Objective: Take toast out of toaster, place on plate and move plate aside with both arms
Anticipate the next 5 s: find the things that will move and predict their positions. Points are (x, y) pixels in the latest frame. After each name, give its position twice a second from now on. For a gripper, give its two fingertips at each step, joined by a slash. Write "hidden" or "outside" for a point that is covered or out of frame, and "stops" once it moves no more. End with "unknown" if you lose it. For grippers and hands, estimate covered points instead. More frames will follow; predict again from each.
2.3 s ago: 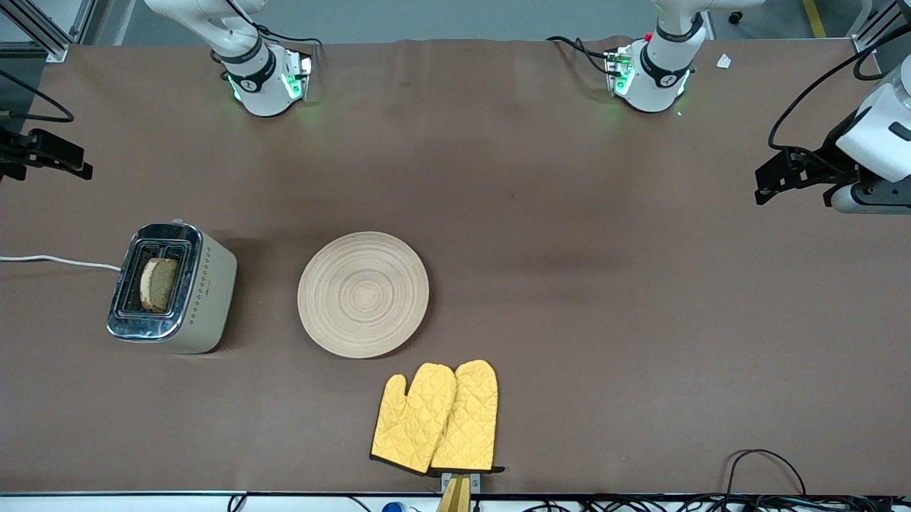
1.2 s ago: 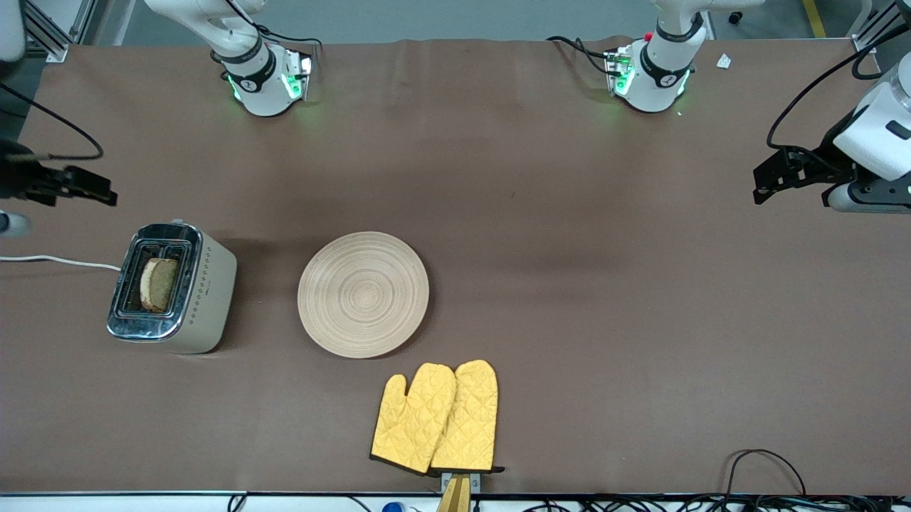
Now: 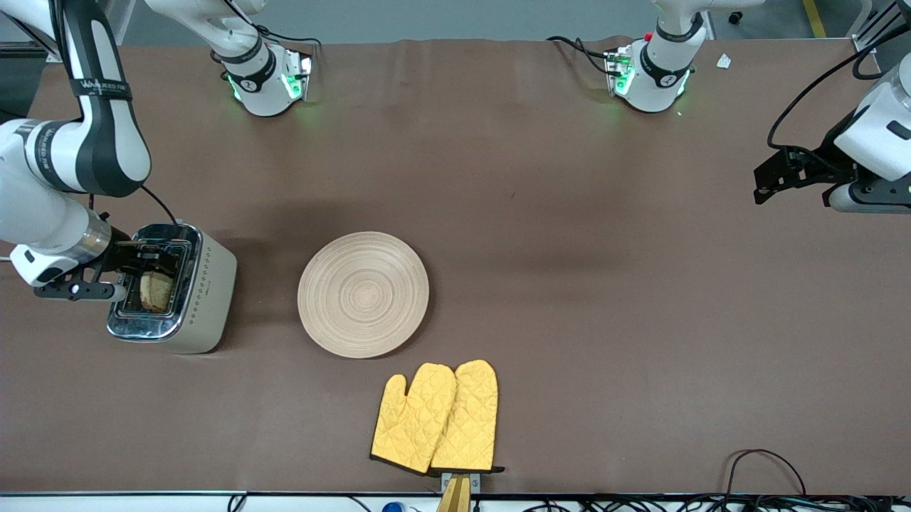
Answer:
slice of toast: (158, 284) (159, 284) (175, 263) (223, 247) (334, 255) (370, 270) (358, 278) (342, 279) (328, 280) stops
robot's right gripper: (136, 272)/(172, 273) (153, 278)/(161, 279) (130, 263)/(135, 263) (207, 232)/(212, 233) (323, 246)/(327, 247) (365, 264)/(369, 264) (333, 271)/(337, 271) (324, 270)/(327, 270) (301, 276)/(305, 276) (299, 276)/(311, 276) (277, 282)/(309, 280)

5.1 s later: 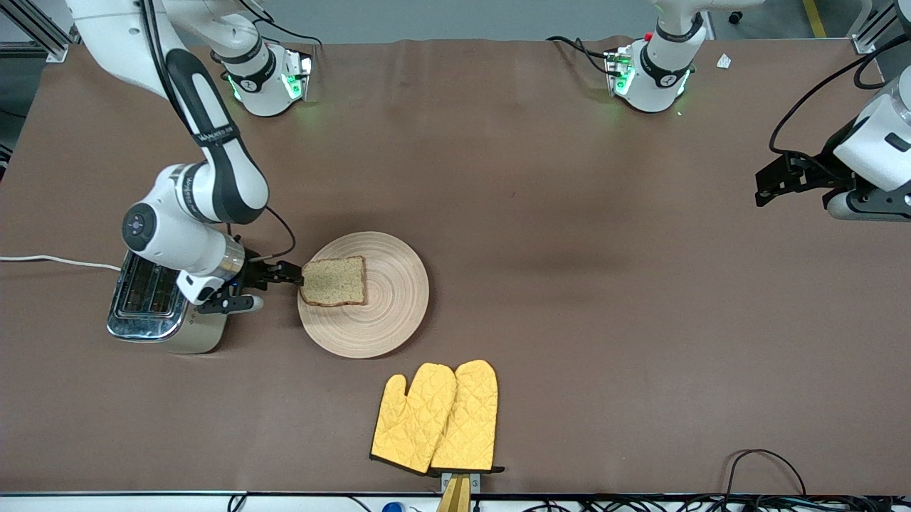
slice of toast: (333, 282) (333, 282) (333, 282) (333, 282) (333, 282) (333, 282) (333, 282) (331, 282) (329, 292) (388, 291) (464, 290)
round wooden plate: (363, 294) (363, 294) (363, 294) (363, 294) (363, 294) (363, 294) (363, 294) (360, 294) (359, 300) (419, 302) (497, 305)
robot's left gripper: (761, 201)/(822, 204) (680, 232)/(724, 238) (567, 286)/(599, 285) (471, 292)/(498, 285) (421, 281)/(446, 275) (413, 285)/(437, 280) (404, 285)/(426, 282) (407, 285)/(414, 284) (406, 289)/(409, 289) (461, 319)/(463, 319) (551, 311)/(553, 313)
robot's right gripper: (267, 286)/(301, 282) (173, 269)/(216, 263) (70, 238)/(126, 234) (6, 195)/(69, 192) (3, 184)/(68, 180) (25, 187)/(89, 180) (14, 178)/(80, 173) (16, 176)/(82, 171) (18, 176)/(84, 171) (25, 172)/(90, 166) (25, 172)/(90, 166)

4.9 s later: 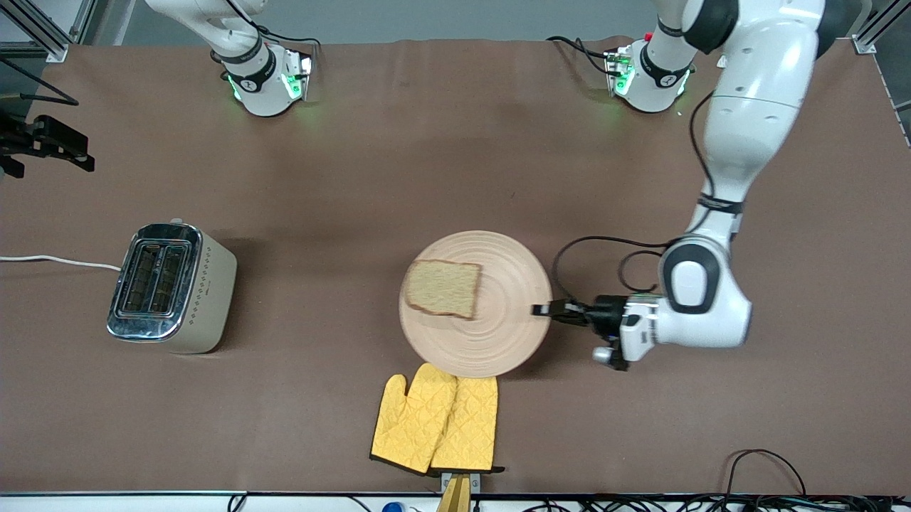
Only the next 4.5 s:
slice of toast: (443, 289) (569, 302) (604, 289) (611, 290) stops
round wooden plate: (474, 303) (605, 314) (638, 302) (644, 302) stops
robot's left gripper: (530, 310)/(532, 311) (667, 319)/(668, 320) (691, 305)/(692, 306) (701, 301)/(702, 303) (740, 289)/(747, 299) (787, 291)/(818, 306) (766, 243)/(819, 254) (755, 206)/(816, 212) (748, 202)/(809, 209) (745, 186)/(807, 192)

